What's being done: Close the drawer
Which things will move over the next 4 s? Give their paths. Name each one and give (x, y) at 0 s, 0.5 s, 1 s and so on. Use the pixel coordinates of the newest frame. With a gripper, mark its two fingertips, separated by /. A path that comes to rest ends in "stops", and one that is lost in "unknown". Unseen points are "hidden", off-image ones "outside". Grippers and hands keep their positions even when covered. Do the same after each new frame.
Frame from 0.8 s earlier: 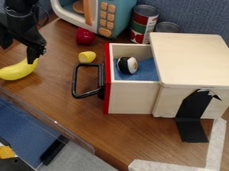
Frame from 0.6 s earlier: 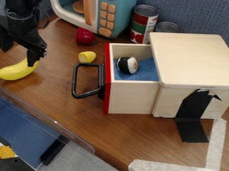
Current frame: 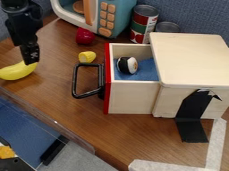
wooden drawer with red front: (129, 78) (129, 78) (129, 78) (129, 78) (132, 79) (139, 79) (154, 79) (165, 79) (175, 79)
toy sushi roll: (127, 65) (127, 65) (127, 65) (127, 65) (130, 66) (136, 66) (146, 66) hidden hidden
black robot gripper: (29, 64)/(19, 46) (37, 78)/(33, 59) (47, 87)/(44, 67) (57, 90)/(55, 70) (65, 94)/(62, 74) (74, 99)/(72, 78) (89, 98)/(85, 78) (100, 95)/(94, 77) (110, 93)/(103, 76)

